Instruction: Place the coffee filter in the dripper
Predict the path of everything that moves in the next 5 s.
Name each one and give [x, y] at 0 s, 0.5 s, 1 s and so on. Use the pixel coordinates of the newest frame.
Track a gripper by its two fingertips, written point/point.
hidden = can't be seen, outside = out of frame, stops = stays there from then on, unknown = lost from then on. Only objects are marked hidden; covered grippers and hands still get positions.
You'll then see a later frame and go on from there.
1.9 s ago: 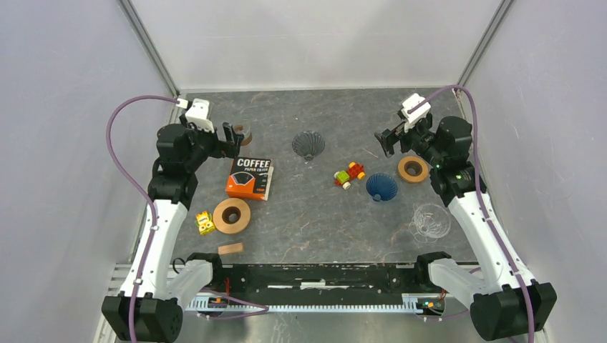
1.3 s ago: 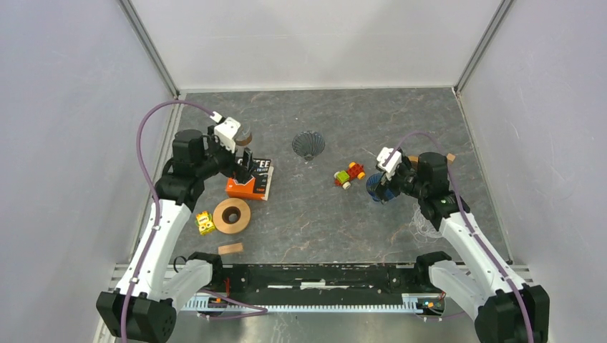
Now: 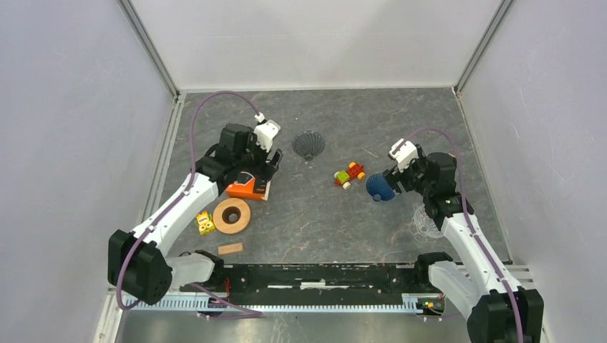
glass carafe with brown band: hidden [243, 135] [243, 135] [243, 134] hidden hidden hidden hidden [292, 175] stops
robot's left gripper: [258, 152]/[277, 167] [239, 122]/[255, 130] [243, 131]/[252, 136] [250, 138]/[250, 138] [279, 152]/[279, 152] [299, 190]/[299, 190] [298, 187]/[298, 187] [296, 174]/[303, 190] [282, 149]/[297, 173] [269, 151]/[286, 175] [270, 152]/[287, 176]
robot's right gripper: [387, 176]/[406, 160] [387, 177]/[405, 161] [388, 177]/[406, 160] [388, 177]/[407, 160] [390, 176]/[410, 160] [399, 173]/[422, 159] [399, 173]/[422, 159] [399, 174]/[422, 160] [409, 168]/[432, 155] [417, 175]/[436, 165] [416, 170]/[434, 162]

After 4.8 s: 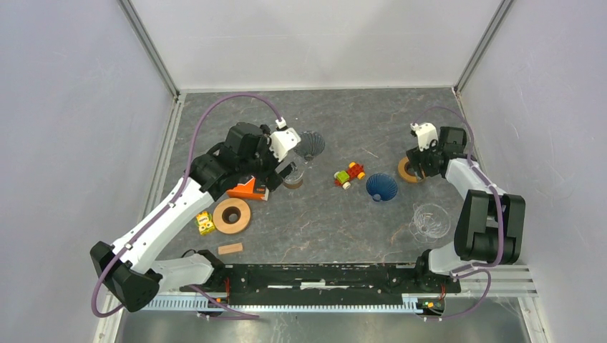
wooden ring holder: [413, 169] [413, 169] [412, 169] [394, 151] [365, 138] [299, 155] [293, 165] stops
robot's left gripper: [270, 151]/[287, 175] [270, 153]/[287, 177] [270, 154]/[286, 178] [266, 151]/[284, 173] [244, 139]/[268, 154] [226, 146]/[252, 156] [221, 151]/[247, 160] [222, 152]/[248, 161] [222, 152]/[248, 161] [222, 152]/[248, 161] [231, 154]/[255, 165]
robot's right gripper: [416, 172]/[435, 164] [415, 170]/[431, 163] [416, 169]/[425, 165] [419, 157]/[426, 154] [366, 129]/[371, 122] [300, 148]/[302, 140] [293, 158]/[295, 150] [292, 161]/[294, 153] [293, 163]/[296, 152] [292, 164]/[296, 150] [304, 154]/[312, 131]

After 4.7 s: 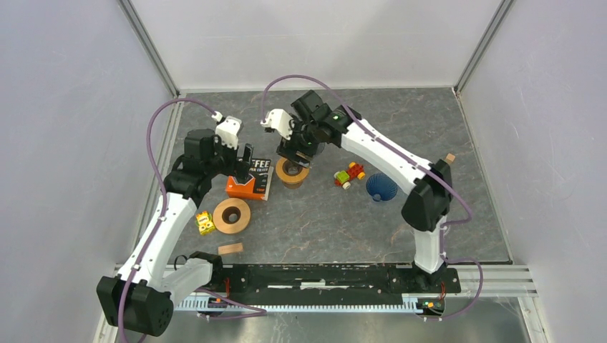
blue ribbed dripper: [381, 187] [381, 187] [381, 187] [381, 187] [381, 187] [380, 188] [338, 146] [312, 135] [301, 138] [299, 141] [298, 144]
robot's left gripper: [226, 152]/[251, 162] [238, 154]/[261, 167] [249, 148]/[269, 162] [248, 149]/[268, 163] [248, 150]/[269, 165] [248, 151]/[268, 166] [256, 140]/[274, 153] [276, 133]/[290, 140] [287, 131]/[300, 136] [284, 129]/[292, 132] [290, 135]/[290, 135]
robot's right gripper: [294, 163]/[300, 142] [334, 155]/[344, 136] [339, 151]/[348, 138] [341, 154]/[352, 142] [386, 185]/[397, 174] [387, 183]/[387, 183] [348, 128]/[348, 128] [313, 126]/[313, 126] [309, 129]/[309, 129] [307, 133]/[307, 133] [305, 134]/[311, 129]

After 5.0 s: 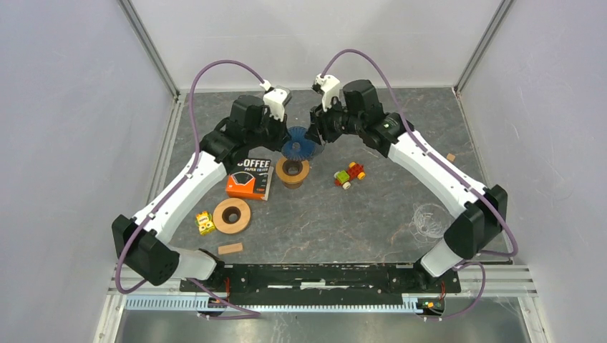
blue ribbed dripper: [298, 144] [294, 152] [293, 158] stops
robot's left gripper: [289, 136]/[289, 136] [286, 146]/[286, 146] [286, 153]/[286, 153] [286, 155]/[286, 155] [286, 157]/[286, 157] [286, 158]/[286, 158] [285, 157]/[285, 157] [284, 156]/[286, 157] [278, 155]/[288, 157] [283, 143]/[290, 145] [286, 145]/[287, 146]
robot's right gripper: [305, 135]/[313, 128] [316, 162]/[319, 139] [301, 188]/[296, 168] [300, 179]/[297, 168] [296, 176]/[295, 172] [295, 175]/[295, 173] [295, 175]/[295, 173] [294, 173]/[294, 171] stops

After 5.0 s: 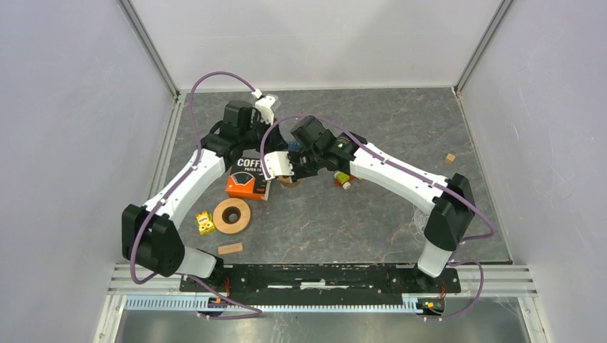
robot's left gripper: [286, 145]/[287, 146] [284, 146]/[285, 147] [283, 147]/[285, 147] [282, 148]/[283, 149] [280, 149]/[281, 149] [278, 151]/[281, 152] [269, 137]/[288, 147] [228, 149]/[249, 155] [227, 174]/[247, 179] [221, 170]/[240, 177] [208, 157]/[228, 165]
robot's right gripper: [293, 170]/[293, 170] [292, 172]/[292, 171] [292, 172]/[291, 172] [291, 172]/[291, 172] [293, 176]/[292, 170] [299, 179]/[295, 160] [344, 168]/[349, 146] [367, 185]/[375, 167] stops

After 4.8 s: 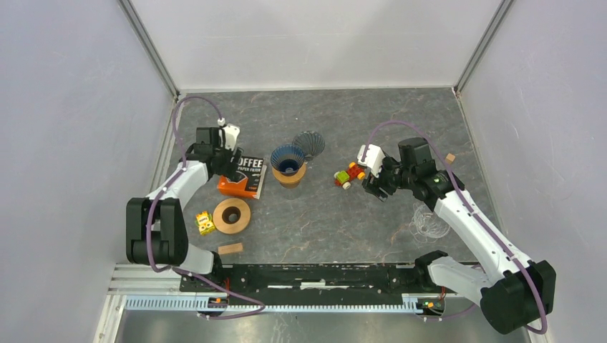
coffee paper filter box: [243, 176] [242, 176] [241, 175] [238, 174] [230, 169] [229, 168] [228, 166] [234, 164] [234, 168] [233, 178] [248, 189]
robot's left gripper: [211, 163]/[231, 170] [215, 156]/[237, 164] [242, 178]/[261, 191] [237, 175]/[255, 188] [229, 176]/[242, 185] [229, 178]/[241, 186] [230, 177]/[231, 177] [219, 162]/[219, 162] [219, 167]/[219, 167] [215, 173]/[215, 173] [232, 184]/[232, 184]
robot's right gripper: [365, 189]/[373, 170] [366, 191]/[373, 172] [365, 191]/[373, 173] [365, 191]/[373, 173] [365, 192]/[373, 173] [365, 192]/[372, 173] [365, 193]/[372, 174] [360, 190]/[367, 168] [343, 191]/[345, 167] [328, 188]/[328, 163] [302, 195]/[300, 178]

